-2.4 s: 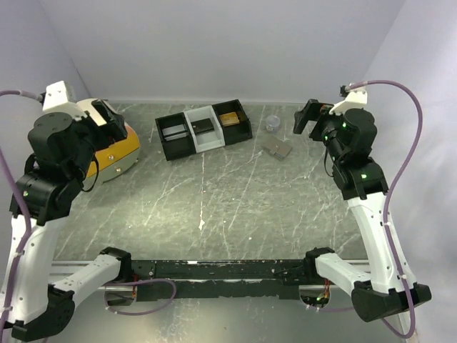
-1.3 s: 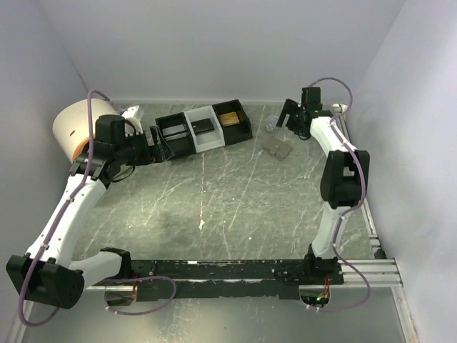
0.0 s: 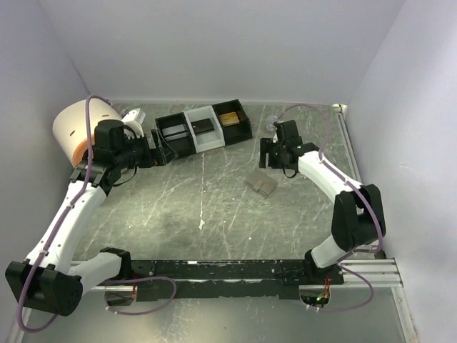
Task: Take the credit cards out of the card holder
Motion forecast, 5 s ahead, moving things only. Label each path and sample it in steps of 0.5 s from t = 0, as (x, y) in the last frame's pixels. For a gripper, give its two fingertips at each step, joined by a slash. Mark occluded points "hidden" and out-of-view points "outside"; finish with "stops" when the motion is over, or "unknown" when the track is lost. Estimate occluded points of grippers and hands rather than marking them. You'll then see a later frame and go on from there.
grey card holder with blue sleeves: (261, 183) (258, 183) (232, 205) (231, 205) (231, 205) (230, 210) stops
robot's left gripper: (159, 156)/(177, 155) (161, 156)/(179, 155) (163, 159)/(180, 158) (206, 181)/(221, 184) (227, 191)/(238, 195) (216, 210)/(223, 212) (217, 217)/(222, 217) stops
robot's right gripper: (260, 165)/(278, 166) (255, 174)/(270, 176) (225, 198)/(234, 192) (245, 206)/(256, 208) (238, 214)/(246, 218) (237, 194)/(244, 197) (236, 197)/(245, 197) (230, 207)/(237, 206) stops

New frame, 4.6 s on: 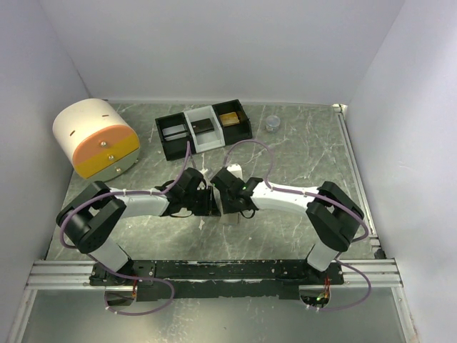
grey card holder with blue sleeves: (230, 210) (230, 210) (230, 210) (230, 210) (230, 210) (228, 209) (221, 207) (213, 208) (199, 220) (205, 223) (205, 224)
robot's left gripper: (216, 215)/(221, 215) (216, 215)/(220, 215) (215, 215)/(220, 215) (215, 215)/(220, 215) (214, 214)/(220, 214) (212, 211)/(223, 212) (215, 207)/(228, 209) (206, 205)/(216, 205) (184, 213)/(199, 211) (191, 212)/(207, 211) (212, 214)/(222, 214)
robot's right gripper: (227, 209)/(236, 207) (231, 207)/(234, 207) (236, 206)/(243, 206) (246, 207)/(253, 207) (248, 209)/(253, 210) (242, 208)/(243, 208) (229, 202)/(229, 202) (216, 199)/(216, 199) (205, 204)/(206, 204) (225, 209)/(225, 209) (227, 208)/(230, 209)

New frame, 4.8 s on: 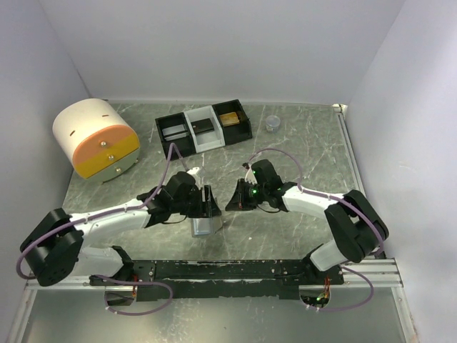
black and white three-compartment tray: (204, 129) (204, 129) (204, 129) (204, 129) (205, 132) (217, 144) (220, 148) (221, 149) (222, 150) (225, 153) (226, 153)
robot's left gripper: (208, 213)/(221, 213) (211, 218)/(221, 218) (208, 221)/(219, 220) (206, 221)/(217, 221) (206, 221)/(217, 221) (206, 221)/(217, 221) (207, 223)/(219, 223) stops
robot's right gripper: (226, 208)/(227, 209) (227, 168)/(238, 169) (221, 141)/(235, 140) (215, 134)/(228, 132) (216, 140)/(228, 137) (234, 157)/(245, 156) (247, 172)/(258, 172) (232, 152)/(246, 151) (234, 160)/(246, 160) (240, 165)/(252, 164) (227, 180)/(240, 181)

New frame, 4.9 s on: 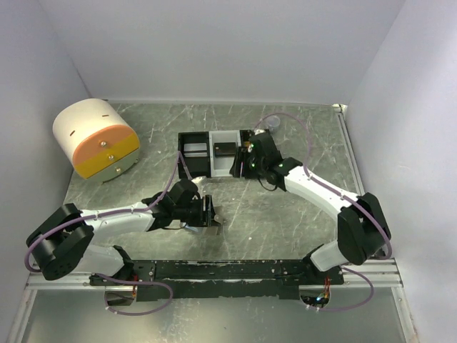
grey card holder with blue sleeves: (202, 224) (202, 224) (206, 224) (213, 224) stops
robot's left gripper: (209, 224)/(220, 224) (209, 224)/(220, 225) (199, 217)/(214, 218) (193, 214)/(208, 214) (190, 210)/(206, 209) (192, 219)/(208, 218) (193, 218)/(209, 217) (206, 219)/(215, 219) (214, 225)/(221, 226) (214, 228)/(219, 228) (203, 219)/(213, 219)
robot's right gripper: (230, 173)/(243, 173) (212, 207)/(222, 209) (222, 212)/(222, 212) (225, 215)/(226, 215) (219, 207)/(219, 207) (221, 211)/(222, 211) (225, 213)/(225, 213) (225, 213)/(225, 213) (222, 206)/(228, 206) (216, 200)/(217, 200) (218, 218)/(220, 218)

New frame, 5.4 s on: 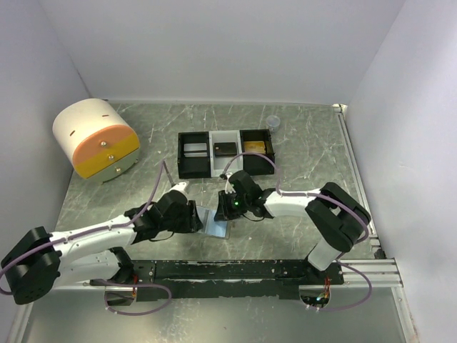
robot's left gripper: (192, 225)/(202, 225) (188, 223)/(200, 224) (197, 223)/(207, 223) (195, 218)/(210, 218) (194, 221)/(207, 222) (197, 229)/(208, 229) (174, 226)/(187, 222) (162, 230)/(178, 223) (163, 230)/(179, 223) (169, 229)/(185, 223) (186, 224)/(200, 221)
robot's right gripper: (215, 219)/(217, 219) (214, 220)/(216, 219) (218, 217)/(221, 217) (221, 214)/(224, 214) (223, 214)/(228, 212) (212, 215)/(222, 211) (196, 219)/(209, 213) (196, 221)/(210, 215) (197, 220)/(208, 216) (199, 219)/(208, 216) (200, 218)/(211, 215)

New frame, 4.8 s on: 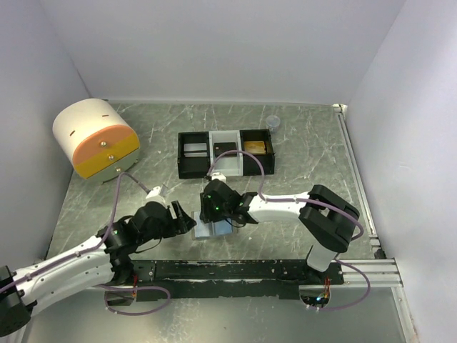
robot's left gripper: (180, 225)/(195, 222) (180, 221)/(194, 216) (175, 225)/(189, 219) (176, 224)/(190, 219) (188, 224)/(201, 222) (195, 223)/(207, 221) (200, 222)/(210, 221) (204, 221)/(213, 220) (199, 222)/(208, 222) (195, 224)/(206, 223) (194, 229)/(200, 228)

